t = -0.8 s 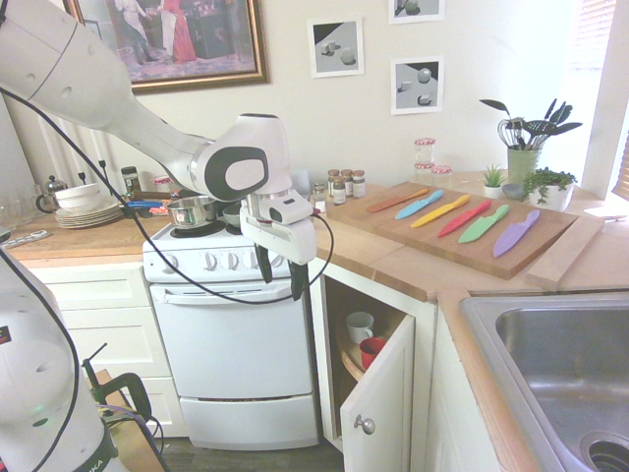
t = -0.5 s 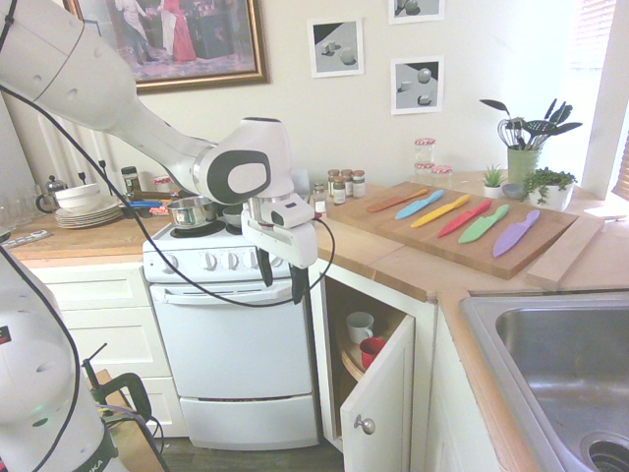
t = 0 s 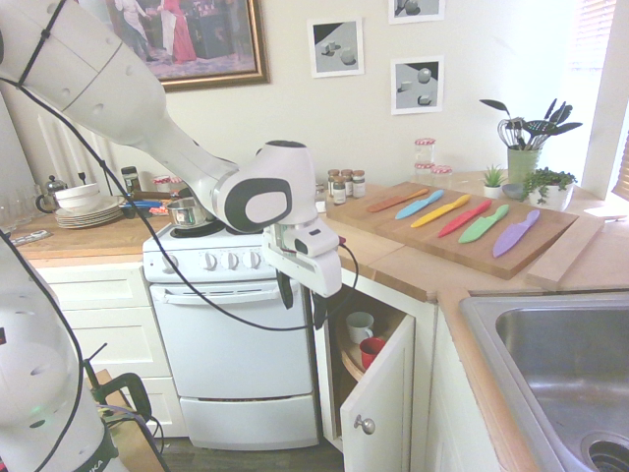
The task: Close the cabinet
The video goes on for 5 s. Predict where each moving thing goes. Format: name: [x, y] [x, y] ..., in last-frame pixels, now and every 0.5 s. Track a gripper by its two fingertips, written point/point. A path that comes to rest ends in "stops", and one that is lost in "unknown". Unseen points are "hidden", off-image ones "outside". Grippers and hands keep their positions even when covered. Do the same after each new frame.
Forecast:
robot gripper: [289, 309]/[318, 328] [312, 339]/[340, 368] [331, 359]/[361, 392] [358, 367]/[391, 402] [374, 377]/[410, 414] [374, 389]/[408, 426] [374, 395]/[407, 432] [377, 397]/[405, 429] [382, 399]/[398, 418] [385, 402]/[393, 410] [378, 399]/[382, 403]

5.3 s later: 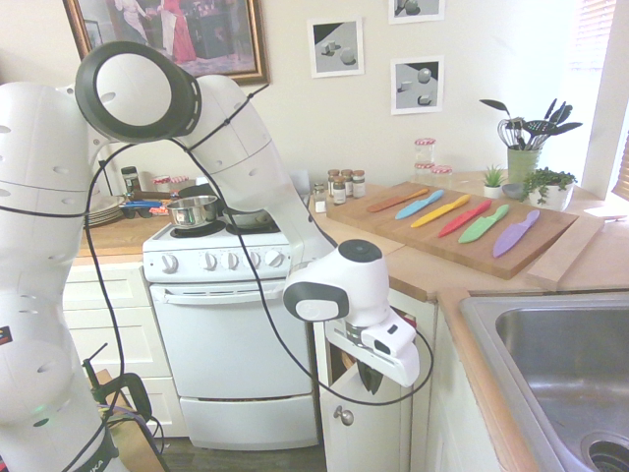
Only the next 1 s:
white cabinet door with knob: [370, 409] [362, 400] [355, 392]
robot gripper: [370, 390]/[374, 394] [357, 364]/[361, 367] [344, 338]/[348, 339]

